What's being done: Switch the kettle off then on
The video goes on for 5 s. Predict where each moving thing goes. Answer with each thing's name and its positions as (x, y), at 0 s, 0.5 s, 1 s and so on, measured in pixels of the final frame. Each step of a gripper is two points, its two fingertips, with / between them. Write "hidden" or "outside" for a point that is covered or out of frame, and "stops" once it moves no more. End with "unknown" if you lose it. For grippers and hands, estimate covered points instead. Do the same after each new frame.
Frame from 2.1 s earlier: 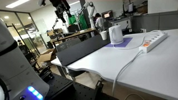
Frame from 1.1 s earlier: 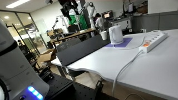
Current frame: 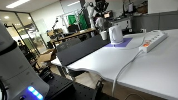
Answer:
gripper: (103, 17)/(103, 17) (104, 16)/(104, 16) (105, 17)/(104, 17) (108, 25)/(108, 25) (109, 29)/(109, 29) (109, 29)/(109, 29) (110, 29)/(110, 29) (110, 30)/(110, 30) (111, 31)/(111, 31) (111, 32)/(111, 32) (109, 31)/(109, 31)

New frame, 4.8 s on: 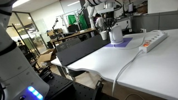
gripper: (110, 32)/(110, 32) (109, 30)/(109, 30) (109, 30)/(109, 30) (110, 30)/(110, 30) (110, 30)/(110, 30) (110, 30)/(110, 30) (110, 30)/(110, 30) (109, 25)/(109, 25) (111, 21)/(111, 21) (113, 20)/(112, 20) (115, 19)/(110, 21)

